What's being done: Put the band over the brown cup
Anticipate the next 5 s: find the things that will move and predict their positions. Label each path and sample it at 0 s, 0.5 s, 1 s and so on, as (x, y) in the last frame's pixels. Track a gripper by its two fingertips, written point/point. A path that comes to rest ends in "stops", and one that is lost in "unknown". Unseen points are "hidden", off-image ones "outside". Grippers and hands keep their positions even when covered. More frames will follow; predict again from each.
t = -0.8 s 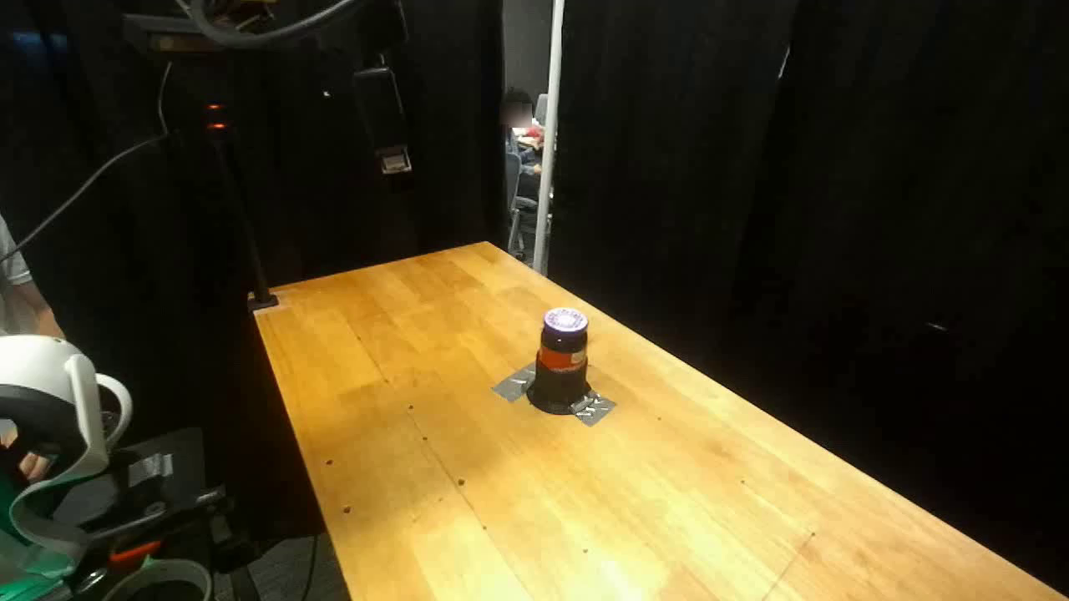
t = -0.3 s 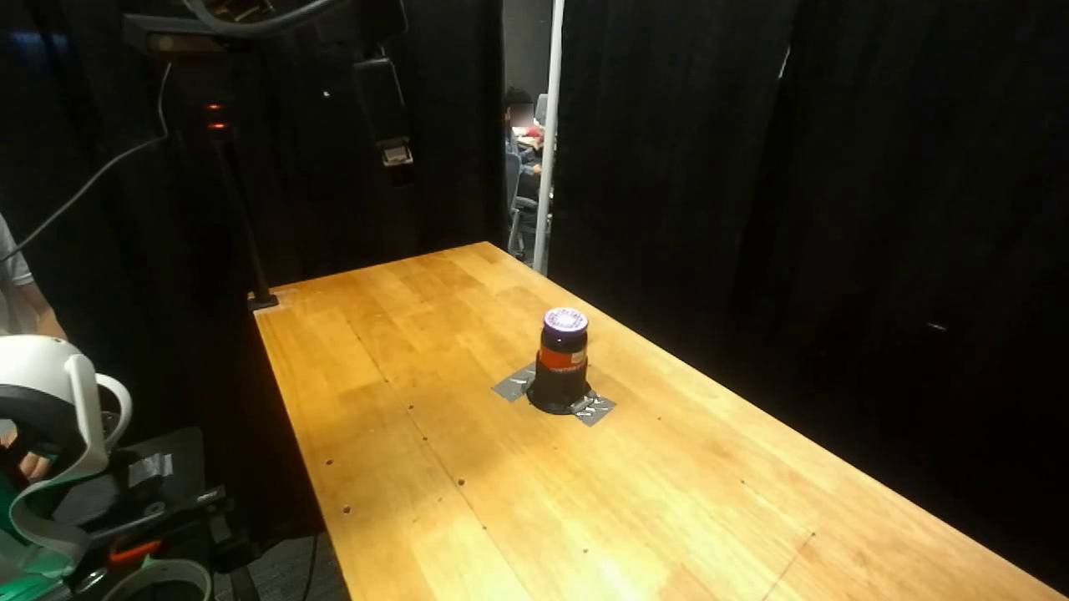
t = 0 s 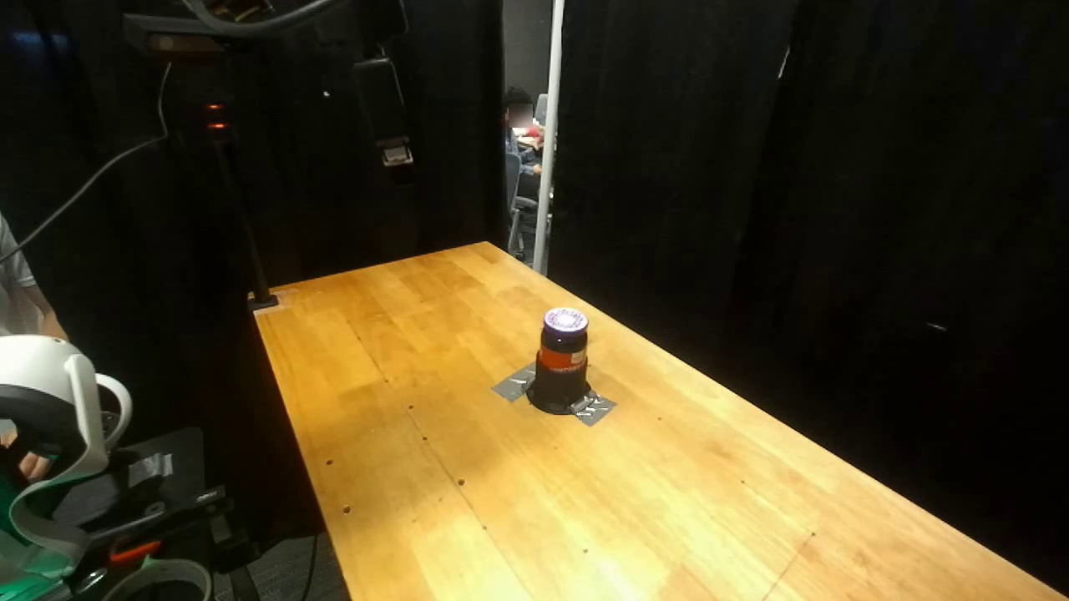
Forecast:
thin rubber band: (394, 154) (410, 149) (502, 199) (571, 247) (587, 290) (586, 322) (577, 330) (563, 331) (548, 336) stops
gripper: (409, 183)/(402, 158) (424, 173)/(413, 156) (522, 209)/(497, 199) (593, 275)/(566, 257) (602, 315)/(579, 291) (595, 346)/(576, 317) (579, 356)/(563, 325) (571, 354)/(554, 323) (547, 364)/(531, 331) (537, 362)/(526, 340) (521, 349)/(520, 346)

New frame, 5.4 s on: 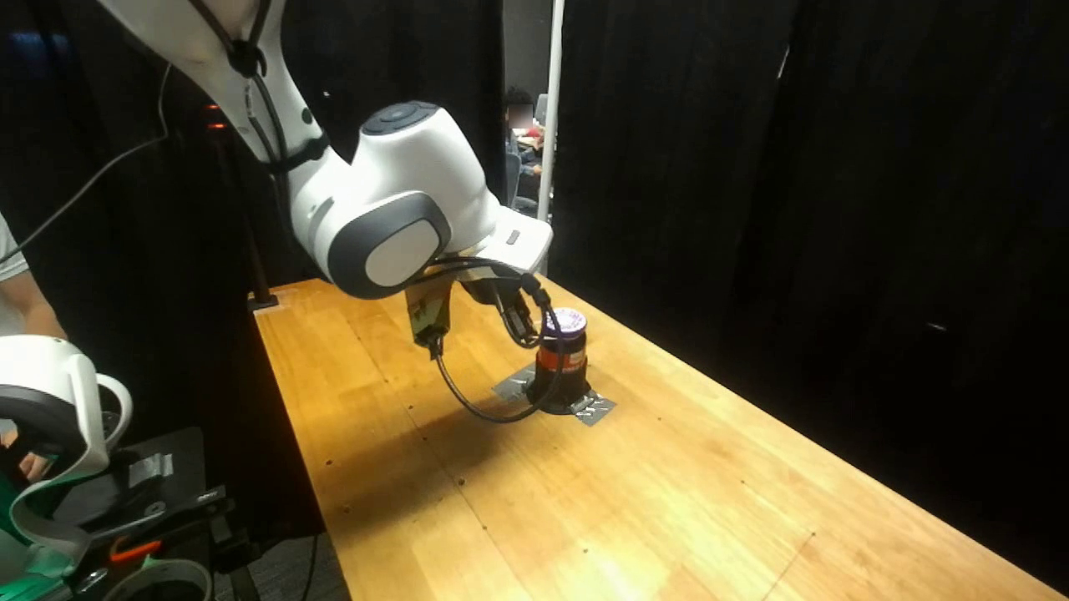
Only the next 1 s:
gripper: (529, 337)/(528, 333) (526, 325)/(524, 322) (517, 306)/(515, 303)

